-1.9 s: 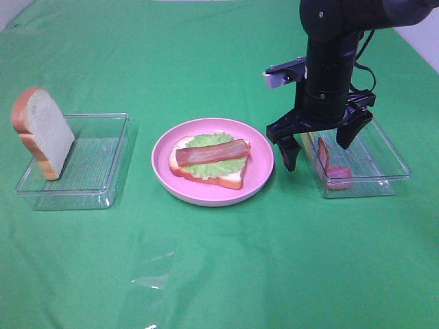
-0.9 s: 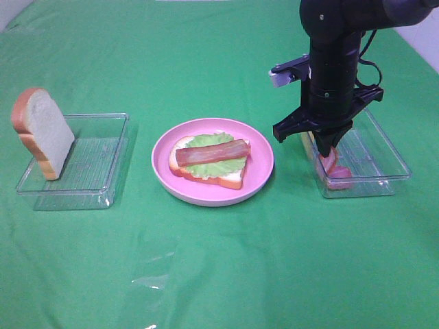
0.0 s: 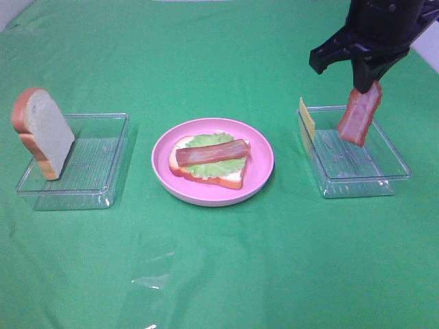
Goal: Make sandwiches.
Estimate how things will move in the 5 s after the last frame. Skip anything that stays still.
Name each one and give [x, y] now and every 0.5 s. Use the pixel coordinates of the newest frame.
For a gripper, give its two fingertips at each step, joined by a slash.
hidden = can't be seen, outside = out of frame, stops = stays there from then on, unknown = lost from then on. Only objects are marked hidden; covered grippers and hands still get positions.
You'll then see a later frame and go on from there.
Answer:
bacon strip: [359, 112] [337, 104] [246, 104] [173, 123] [174, 130] [212, 147] [215, 148] [229, 156] stops
right gripper: [362, 93]/[367, 90] [340, 84]/[345, 80] [247, 86]/[252, 83] [173, 108]/[178, 105] [177, 116]/[182, 113] [226, 136]/[230, 132] [227, 138]/[238, 134] [214, 152]/[265, 129] [226, 123]/[281, 93] [309, 100]/[371, 83] [302, 109]/[362, 95]

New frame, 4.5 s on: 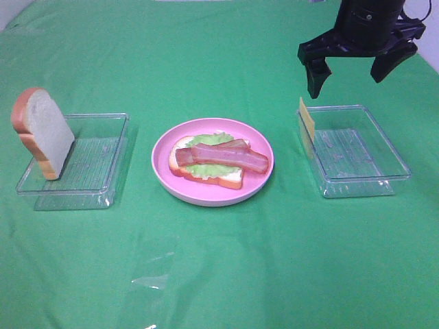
yellow cheese slice: [307, 127] [307, 127] [307, 127] [307, 127] [308, 127] [312, 115] [321, 80] [299, 68] [222, 99] [185, 126] [192, 147]
right gripper: [314, 98]/[377, 82] [301, 110]/[361, 96] [289, 122]/[344, 110] [284, 130]/[328, 122] [305, 127]/[314, 124] [311, 114]/[316, 111] [323, 78]/[328, 75] [302, 66]/[306, 62] [224, 96]/[229, 93] [185, 121]/[190, 118] [203, 144]/[208, 140]

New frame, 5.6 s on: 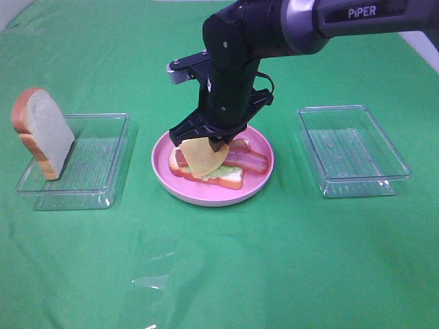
right gripper: [215, 151]/[220, 147] [222, 141]/[262, 113] outside outside outside outside outside outside outside outside outside

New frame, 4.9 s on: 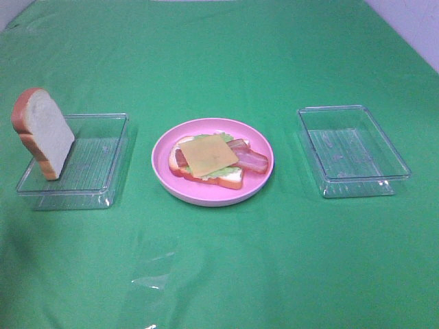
white bread slice: [43, 133] [43, 133] [44, 133] [50, 135] [72, 101] [156, 98] [213, 115] [209, 130] [206, 144] [204, 150] [204, 150]
left gripper: outside [21, 104]/[0, 117] [49, 111]/[18, 124] [66, 120]/[38, 130] [79, 87]/[61, 95] [161, 81]/[144, 91] [217, 95]/[197, 105] [214, 96]/[181, 108] [212, 97]/[164, 111] [161, 98]/[100, 96] [63, 123]/[19, 114]

